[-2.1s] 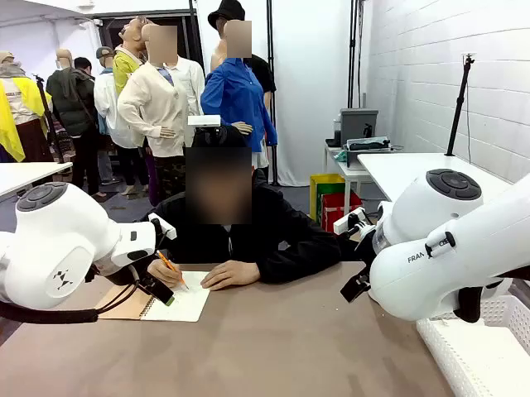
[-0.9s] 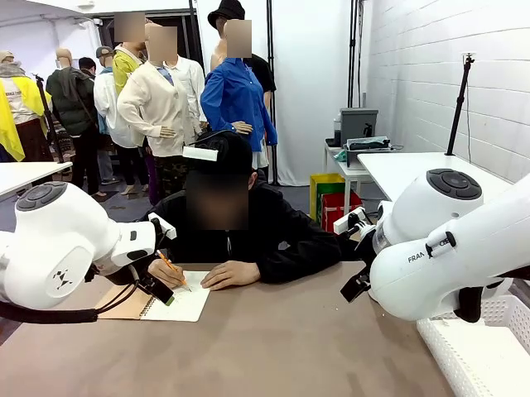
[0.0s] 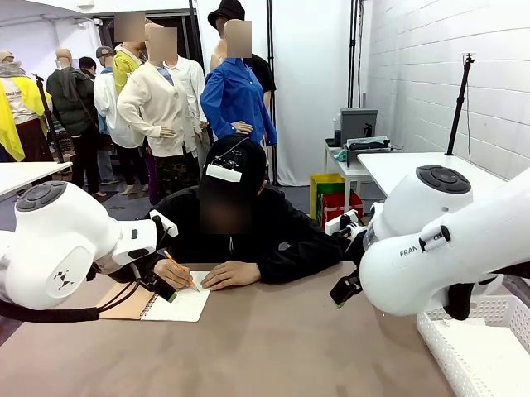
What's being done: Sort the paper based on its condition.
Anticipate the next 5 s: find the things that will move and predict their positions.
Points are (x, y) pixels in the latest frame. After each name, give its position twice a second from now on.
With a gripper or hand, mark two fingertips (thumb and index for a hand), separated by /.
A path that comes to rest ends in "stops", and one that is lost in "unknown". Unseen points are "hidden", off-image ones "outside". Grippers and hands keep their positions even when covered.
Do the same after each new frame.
hand on the left: (190, 275)/(190, 281) (192, 277)/(191, 285) (185, 283)/(181, 289) (192, 277)/(190, 283) (188, 275)/(187, 281) (184, 275)/(184, 281) (185, 275)/(184, 282) (187, 276)/(186, 284) (185, 272)/(185, 280) (183, 275)/(182, 283) (189, 274)/(187, 281)
robot's left gripper: (175, 301)/(150, 284) (183, 286)/(161, 263) (187, 282)/(164, 257) (186, 283)/(163, 259) (189, 296)/(174, 269) (131, 261)/(119, 240) (103, 229)/(90, 209) (75, 201)/(61, 180) (72, 193)/(58, 171) (89, 198)/(79, 176) (95, 194)/(87, 174)
robot's right gripper: (367, 286)/(338, 304) (358, 280)/(327, 291) (353, 265)/(322, 277) (354, 269)/(323, 280) (330, 267)/(298, 273) (314, 246)/(285, 254) (306, 206)/(278, 212) (307, 185)/(280, 191) (312, 173)/(285, 178) (311, 173)/(285, 178) (322, 163)/(297, 169)

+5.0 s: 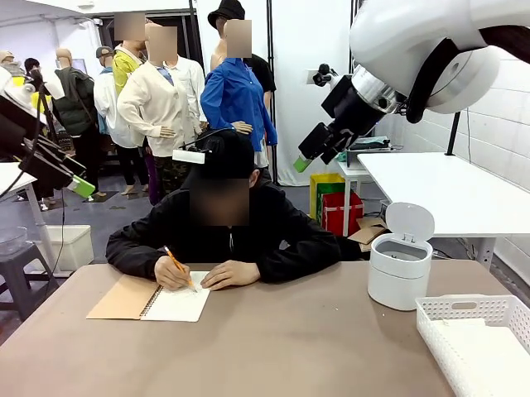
white paper sheet: (179, 295) (179, 295) (179, 295) (179, 295) (179, 294) (179, 290) (179, 282) (182, 275) (199, 267) (208, 266) (208, 243)
orange pencil: (181, 269) (163, 276) (145, 283) (127, 290) (135, 289) (137, 290) (139, 291) (136, 293) (139, 289) (133, 288) (137, 292)
hand on the left: (189, 274)/(187, 281) (171, 282)/(168, 291) (152, 291)/(149, 300) (134, 299)/(130, 309) (145, 296)/(141, 309) (150, 295)/(141, 310) (152, 295)/(139, 310) (152, 295)/(141, 309) (148, 297)/(135, 310) (140, 294)/(127, 306) (179, 256)/(180, 271)
hand on the right: (209, 275)/(201, 284) (194, 284)/(190, 298) (179, 294)/(179, 312) (164, 304)/(168, 327) (166, 303)/(169, 317) (171, 297)/(173, 305) (178, 289)/(184, 295) (192, 284)/(202, 287) (205, 279)/(215, 282) (212, 280)/(221, 280) (214, 255)/(214, 261)
robot's left gripper: (95, 194)/(87, 174) (71, 191)/(63, 172) stops

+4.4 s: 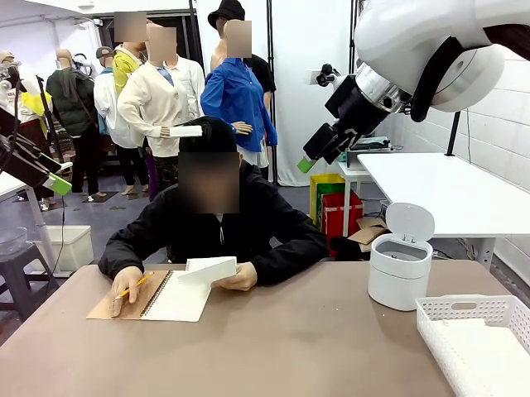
white paper sheet: (208, 270) (208, 248) (209, 225) (213, 229) (218, 233) (219, 232) (238, 232) (283, 255) (323, 292) (336, 309) (336, 310)
orange pencil: (132, 287) (136, 291) (140, 295) (140, 295) (140, 295) (140, 295) (140, 295) (140, 295) (140, 295) (140, 295) (148, 292)
hand on the left: (132, 301)/(116, 313) (171, 263)/(169, 278) (210, 226)/(222, 242) (214, 225)/(224, 240) (218, 224)/(225, 237) (211, 227)/(218, 242) (179, 229)/(174, 239) (160, 236)/(145, 242) (162, 241)/(153, 250) (154, 269)/(148, 279) (155, 287)/(149, 295)
hand on the right: (212, 285)/(223, 284) (214, 260)/(216, 265) (216, 236)/(209, 246) (218, 228)/(207, 238) (219, 221)/(205, 230) (214, 221)/(208, 229) (233, 225)/(230, 233) (277, 246)/(283, 259) (303, 277)/(326, 291) (245, 285)/(255, 296) (203, 282)/(200, 292)

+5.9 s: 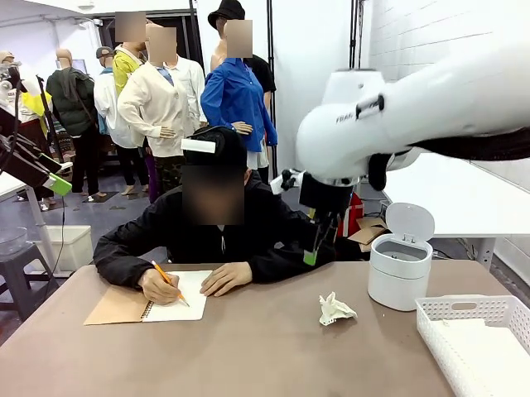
white paper sheet: (336, 310) (336, 310) (336, 310) (336, 310) (336, 310) (336, 310) (336, 311) (335, 312) (335, 315) (341, 299) (359, 259)
robot's right gripper: (328, 243)/(309, 263) (331, 262)/(307, 281) (330, 260)/(307, 279) (333, 288)/(312, 307) (338, 293)/(318, 314) (338, 297)/(318, 318) (339, 299)/(318, 320) (335, 305)/(321, 320) (332, 307)/(323, 316) (336, 295)/(330, 300) (352, 242)/(346, 246)

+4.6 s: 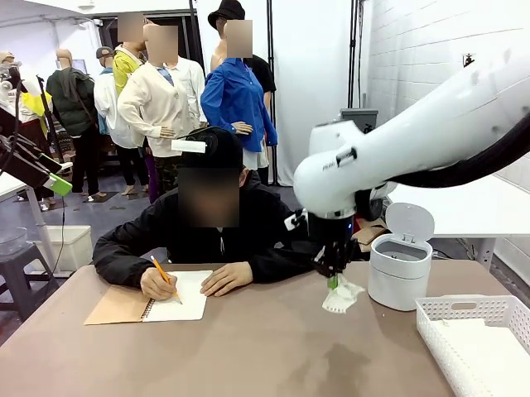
white paper sheet: (342, 295) (363, 250) (378, 232) (390, 233) (397, 234) hidden hidden hidden hidden hidden hidden
orange pencil: (166, 280) (172, 278) (174, 278) (173, 278) (173, 278) (173, 278) (171, 279) (171, 277) (168, 277) (163, 274) (147, 270)
hand on the left: (175, 283)/(175, 292) (180, 282)/(181, 290) (182, 281)/(183, 289) (182, 281)/(182, 289) (181, 281)/(182, 289) (182, 281)/(181, 289) (180, 282)/(178, 291) (178, 280)/(177, 289) (176, 280)/(174, 289) (172, 278)/(170, 287) (157, 276)/(153, 283)
robot's right gripper: (338, 287)/(332, 291) (357, 234)/(351, 238) (382, 216)/(376, 220) (391, 220)/(385, 225) (397, 222)/(386, 231) (405, 212)/(383, 233) (401, 213)/(376, 234) (402, 213)/(377, 235) (391, 212)/(367, 234) (349, 199)/(324, 217) (326, 173)/(297, 185)

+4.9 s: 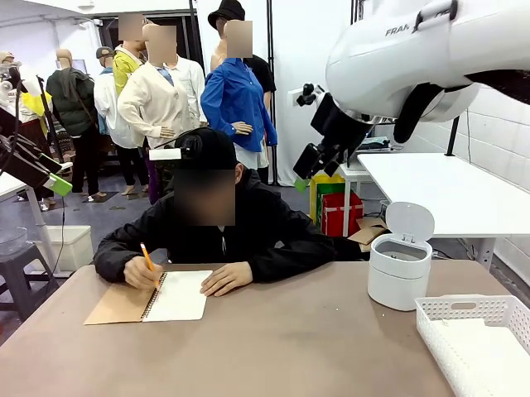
white paper sheet: (180, 296) (180, 296) (180, 296) (180, 294) (180, 294) (181, 294) (179, 293) (178, 292) (177, 292) (177, 289) (179, 285)
orange pencil: (150, 267) (135, 283) (127, 293) (129, 292) (131, 292) (136, 292) (134, 292) (132, 293) (131, 293) (127, 294) (126, 297)
hand on the left: (160, 273)/(156, 280) (144, 288)/(143, 297) (135, 298)/(137, 307) (138, 298)/(139, 306) (140, 298)/(140, 306) (142, 295)/(147, 306) (141, 297)/(143, 306) (140, 299)/(140, 307) (139, 299)/(139, 307) (135, 299)/(134, 309) (137, 303)/(136, 312)
hand on the right: (204, 283)/(200, 292) (184, 294)/(187, 311) (174, 303)/(181, 320) (178, 310)/(185, 315) (178, 311)/(185, 315) (176, 298)/(182, 304) (184, 294)/(189, 301) (191, 291)/(195, 298) (191, 289)/(198, 296) (192, 290)/(192, 295) (203, 282)/(200, 289)
robot's right gripper: (327, 176)/(299, 189) (320, 177)/(291, 182) (319, 176)/(290, 182) (311, 164)/(281, 170) (303, 161)/(272, 167) stops

